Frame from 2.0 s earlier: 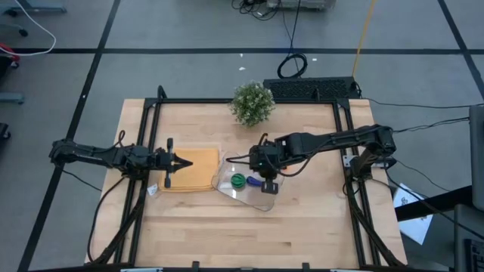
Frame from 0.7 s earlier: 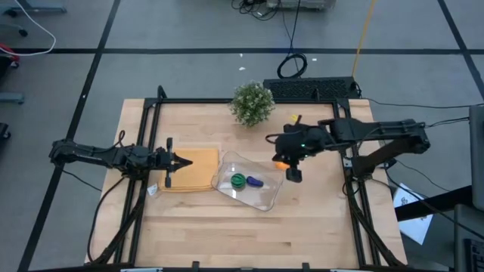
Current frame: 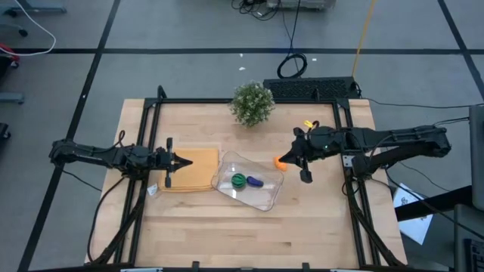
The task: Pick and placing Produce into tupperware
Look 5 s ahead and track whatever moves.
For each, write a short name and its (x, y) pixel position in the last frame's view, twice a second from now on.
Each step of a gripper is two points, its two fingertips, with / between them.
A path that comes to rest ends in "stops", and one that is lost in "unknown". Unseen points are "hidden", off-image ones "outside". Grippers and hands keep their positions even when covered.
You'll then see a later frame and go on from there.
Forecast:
robot's left gripper: (193, 163)/(193, 163) (193, 163)/(193, 163) (193, 162)/(193, 162) (192, 158)/(193, 158) (192, 154)/(192, 154) (192, 150)/(192, 150) (190, 144)/(190, 144) stops
robot's right gripper: (279, 160)/(279, 160) (275, 158)/(275, 158) (283, 153)/(283, 153) (291, 156)/(291, 156) (294, 157)/(294, 157) (295, 158)/(295, 158) (297, 158)/(297, 158) (295, 157)/(295, 157) (295, 156)/(295, 156) (293, 149)/(293, 149) (289, 139)/(289, 139)

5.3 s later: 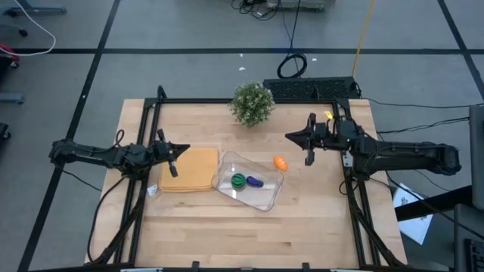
robot's right gripper: (286, 134)/(286, 134) (283, 122)/(283, 122) (279, 113)/(279, 113) (278, 107)/(278, 107) (278, 108)/(278, 108) (280, 114)/(280, 114) (275, 120)/(275, 120) (280, 123)/(280, 123) (286, 128)/(286, 128) (285, 142)/(285, 142) (285, 144)/(285, 144)

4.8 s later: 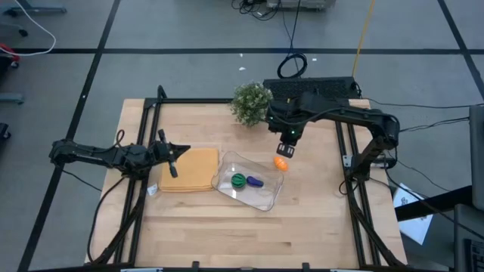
robot's right gripper: (286, 144)/(286, 144) (284, 144)/(284, 144) (284, 140)/(284, 140) (283, 141)/(283, 141) (282, 143)/(282, 143) (280, 144)/(284, 141) (282, 150)/(289, 143) (281, 156)/(287, 149) (279, 155)/(286, 149) (279, 159)/(286, 153) (277, 165)/(284, 157)

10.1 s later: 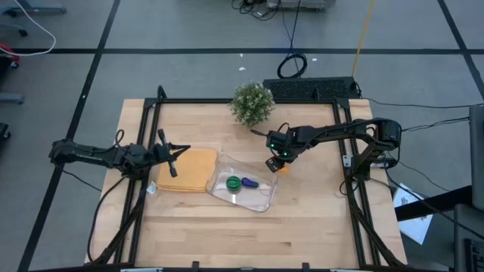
orange toy carrot: (281, 167) (276, 163) stops
robot's right gripper: (276, 165)/(281, 161) (275, 160)/(281, 156) (275, 159)/(280, 156) (274, 158)/(279, 155) (270, 154)/(275, 151) (267, 153)/(272, 150) (268, 152)/(273, 149) (264, 154)/(271, 149) (265, 162)/(275, 153) stops

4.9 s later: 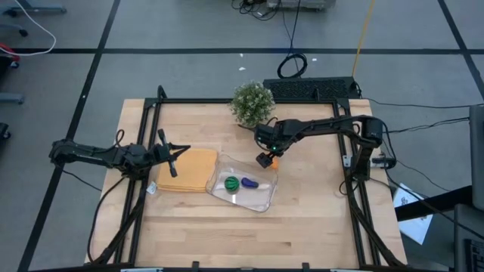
robot's right gripper: (264, 162)/(274, 154) (266, 164)/(275, 155) (265, 162)/(274, 154) (266, 163)/(275, 155) (266, 162)/(273, 156) (263, 161)/(270, 155) (263, 160)/(269, 155) (263, 156)/(269, 150) (266, 156)/(271, 150) (260, 152)/(266, 146) (259, 157)/(263, 149)

